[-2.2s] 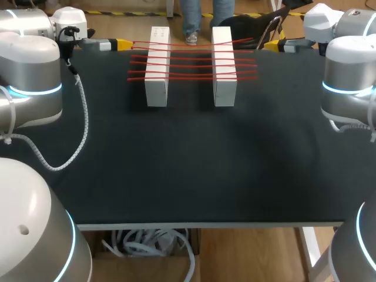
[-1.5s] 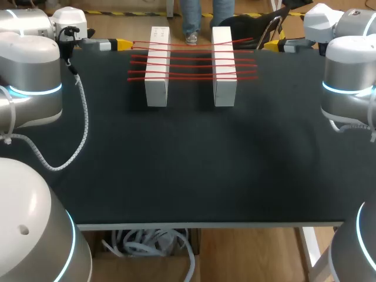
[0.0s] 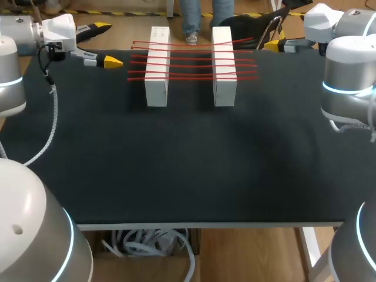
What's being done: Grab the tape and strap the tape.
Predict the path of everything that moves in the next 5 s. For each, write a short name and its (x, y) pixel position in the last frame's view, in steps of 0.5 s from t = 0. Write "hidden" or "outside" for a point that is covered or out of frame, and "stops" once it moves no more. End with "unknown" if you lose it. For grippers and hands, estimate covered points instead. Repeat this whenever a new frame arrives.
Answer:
robot's left gripper: (116, 43) (117, 42) (117, 45) (118, 60) (120, 68) (121, 75) (122, 77) (123, 79) (124, 79) stops

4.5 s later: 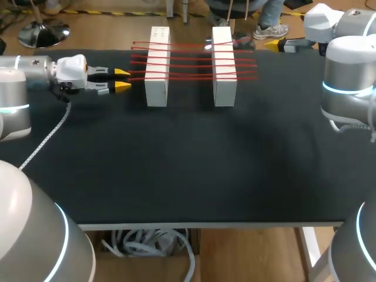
red cable tie: (193, 79) (193, 79) (194, 78) (196, 78) (197, 78) (205, 78) (212, 73) (212, 68) (210, 65) (215, 72) (214, 71)
robot's left gripper: (126, 79) (127, 79) (127, 77) (133, 75) (137, 71) (142, 70) (146, 66) (145, 67) (144, 62) (143, 66) (141, 63)

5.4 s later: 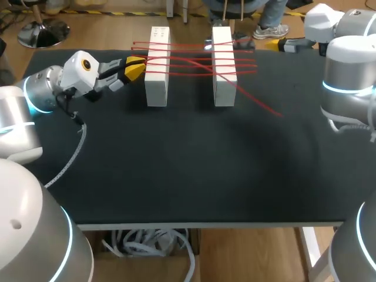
red cable tie: (214, 72) (218, 69) (215, 72) (216, 71) (215, 72) (216, 71) (216, 70) (216, 66) (216, 61) (215, 59) (215, 58)
robot's right gripper: (284, 31) (287, 30) (290, 32) (301, 34) (300, 42) (301, 45) (301, 46) (301, 46) (301, 46) (301, 46) (307, 46)

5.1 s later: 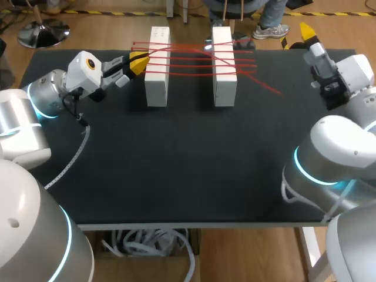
robot's right gripper: (308, 47) (298, 55) (287, 63) (277, 72) (266, 66) (267, 65) (269, 65) (274, 67) (275, 65) stops

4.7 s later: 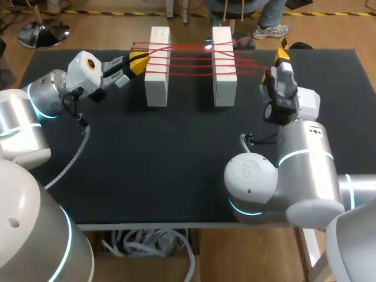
red cable tie: (221, 53) (221, 53) (222, 51) (221, 48) (218, 45) (216, 42) (212, 38) (208, 33) (204, 33) (202, 31) (201, 31)
robot's left gripper: (144, 57) (144, 57) (144, 57) (144, 57) (144, 57) (144, 57) (144, 57) (144, 57) (137, 51) (131, 46) (130, 44)
robot's right gripper: (275, 63) (274, 64) (274, 64) (272, 62) (268, 60) (268, 60) (263, 54) (253, 51) stops

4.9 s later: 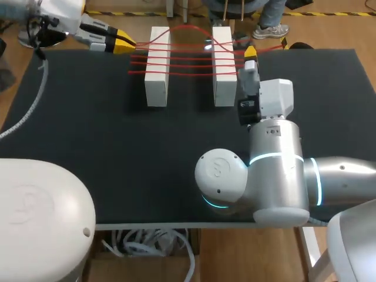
red cable tie: (201, 31) (200, 32) (200, 33) (200, 32) (201, 31) (202, 31) (202, 32) (203, 33) (200, 41) (197, 51) (194, 61)
robot's left gripper: (130, 44) (128, 42) (128, 40) (129, 36) (132, 33) stops
robot's right gripper: (252, 52) (252, 52) (251, 52) (251, 52) (251, 52) (251, 52) (251, 52) (257, 36) (253, 23) (234, 16) (236, 10)

